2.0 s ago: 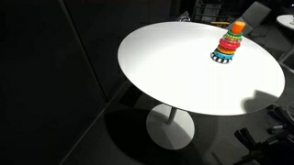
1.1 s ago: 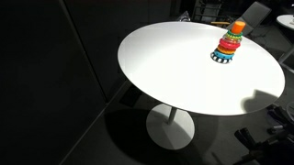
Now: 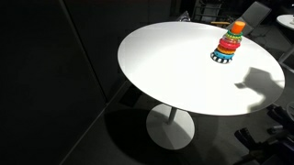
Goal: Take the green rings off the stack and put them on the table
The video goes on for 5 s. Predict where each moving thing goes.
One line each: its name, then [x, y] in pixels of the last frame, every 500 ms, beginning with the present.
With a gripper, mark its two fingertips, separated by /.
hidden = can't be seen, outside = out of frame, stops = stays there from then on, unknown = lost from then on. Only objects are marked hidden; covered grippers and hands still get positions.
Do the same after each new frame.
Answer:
dark green ring: [235, 33] [235, 33] [235, 33] [235, 33] [235, 33] [235, 33] [235, 33] [235, 33] [235, 33] [235, 31] [235, 26]
light green bumpy ring: [233, 36] [233, 36] [233, 36] [233, 36] [233, 36] [233, 36] [233, 36] [233, 36] [233, 36] [233, 34] [234, 28]
gripper: outside outside/[281, 19] [284, 17]/[267, 21] [281, 22]/[263, 26] [269, 27]/[251, 30] [262, 33]/[245, 35] [256, 32]/[239, 34] [249, 32]/[233, 34] [243, 34]/[228, 36] [240, 36]/[228, 37] [238, 31]/[227, 32]

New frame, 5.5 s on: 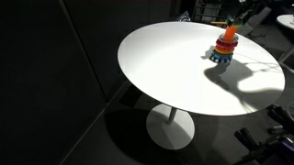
dark green ring: [235, 21] [236, 22] [237, 27] [239, 36] [241, 44] [242, 47] [244, 48] [223, 67] [222, 69] stops
light green bumpy ring: [234, 23] [235, 25] [236, 29] [237, 38] [239, 46] [240, 49] [241, 49] [225, 76] stops
gripper: [242, 24]/[230, 25] [246, 21]/[233, 23] [243, 31]/[231, 34] [241, 45]/[231, 46] [245, 51]/[235, 51] [248, 51]/[237, 51] [250, 51]/[238, 52] [254, 49]/[238, 50] [255, 50]/[239, 51] [261, 40]/[244, 43] [266, 32]/[248, 34]

